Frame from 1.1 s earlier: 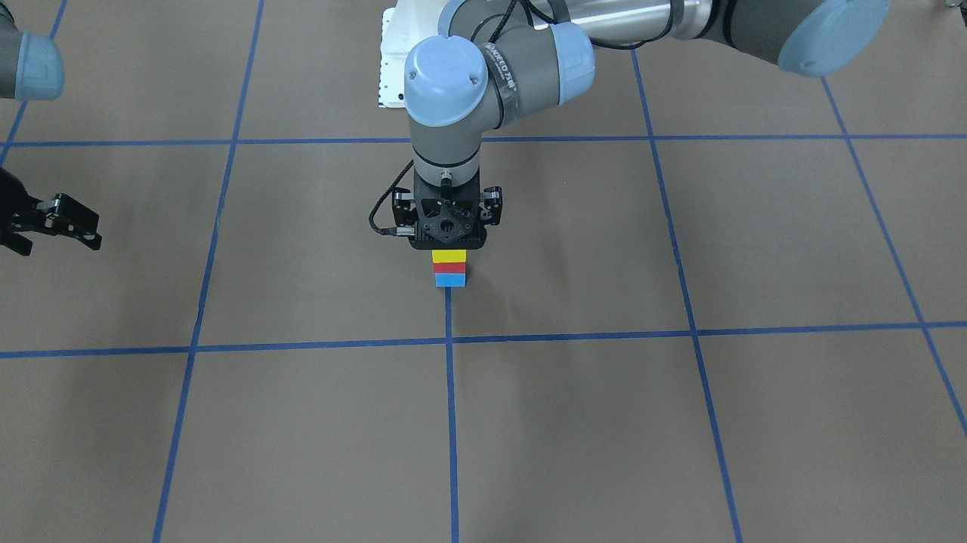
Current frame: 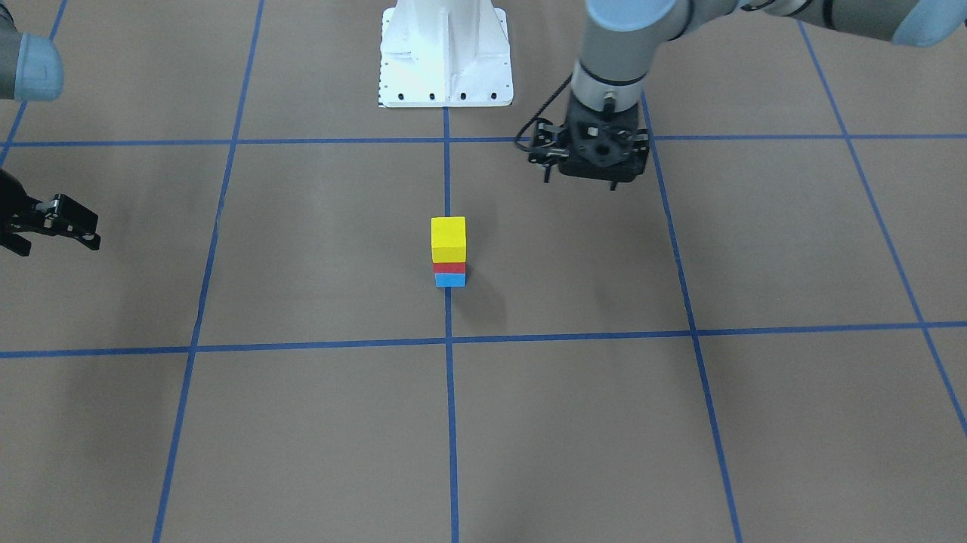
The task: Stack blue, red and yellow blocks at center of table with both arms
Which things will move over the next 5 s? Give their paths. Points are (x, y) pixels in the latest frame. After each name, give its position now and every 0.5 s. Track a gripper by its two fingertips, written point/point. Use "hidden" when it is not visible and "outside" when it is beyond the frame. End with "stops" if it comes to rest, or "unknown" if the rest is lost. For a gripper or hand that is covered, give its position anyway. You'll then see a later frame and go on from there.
robot's left gripper: (608, 189)/(548, 182) (806, 184)/(743, 170) (940, 194)/(883, 177) (962, 195)/(905, 181) outside/(914, 184) outside/(913, 183) outside/(913, 184) outside/(917, 185) outside/(918, 186) outside/(919, 186) outside/(927, 188)
robot's right gripper: (96, 245)/(32, 252) (95, 246)/(31, 252) (73, 246)/(8, 251) outside outside stops

